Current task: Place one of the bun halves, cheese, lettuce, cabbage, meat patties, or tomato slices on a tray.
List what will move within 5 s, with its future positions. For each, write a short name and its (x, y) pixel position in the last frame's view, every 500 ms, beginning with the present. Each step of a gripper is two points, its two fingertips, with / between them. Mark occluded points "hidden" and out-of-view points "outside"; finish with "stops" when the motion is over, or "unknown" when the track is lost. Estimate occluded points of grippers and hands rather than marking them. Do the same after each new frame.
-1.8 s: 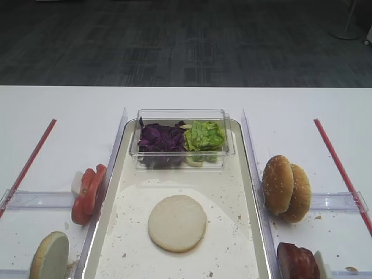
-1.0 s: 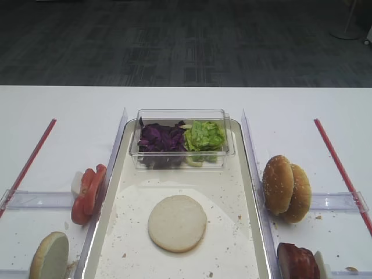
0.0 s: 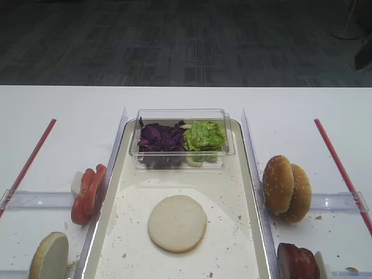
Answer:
black robot gripper: outside outside (301, 112)/(337, 112) (290, 112)/(324, 110) (234, 104)/(266, 97) (198, 124)/(229, 112) (191, 127)/(222, 114) (190, 130)/(218, 120) (189, 136)/(214, 127) (191, 142)/(215, 134) (192, 143)/(214, 136)

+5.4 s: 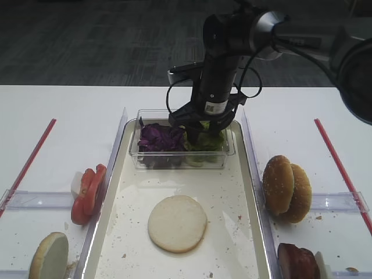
green lettuce leaf: (203, 135) (203, 136) (203, 137) (201, 131) (197, 121) (193, 109) (189, 119) (185, 134) (181, 148) (172, 188) (177, 196)
black robot gripper: (193, 144)/(214, 137) (197, 144)/(210, 140) (201, 145)/(205, 143) (200, 137)/(203, 135) (198, 123)/(201, 122) (194, 110)/(198, 109) (190, 121)/(194, 120) (187, 136)/(191, 134) (183, 150)/(187, 148) (173, 188)/(178, 185) (178, 196)/(183, 194)

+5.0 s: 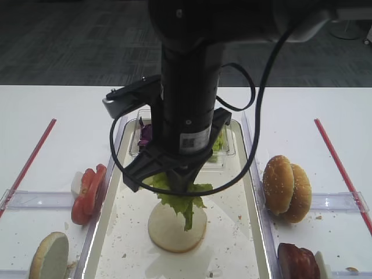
green lettuce leaf: (177, 196) (173, 212) (175, 220) (175, 221) (172, 222) (172, 221) stops
black robot gripper: (178, 196)/(183, 194) (172, 210)/(177, 207) (174, 219)/(179, 217) (175, 221)/(184, 215) (170, 227)/(198, 200) (162, 227)/(202, 189) (156, 205)/(198, 168) (150, 182)/(194, 147) (159, 156)/(204, 126) (216, 122)/(260, 102) (299, 98)/(349, 88)

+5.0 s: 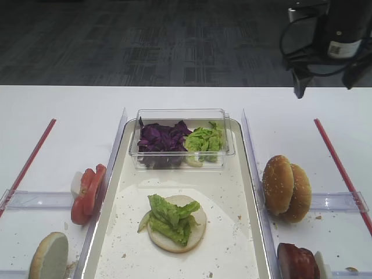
black robot gripper: (299, 98)/(349, 88) (323, 95)/(363, 88) (344, 94)/(371, 89) (353, 95)/(371, 92) outside outside outside outside outside outside outside

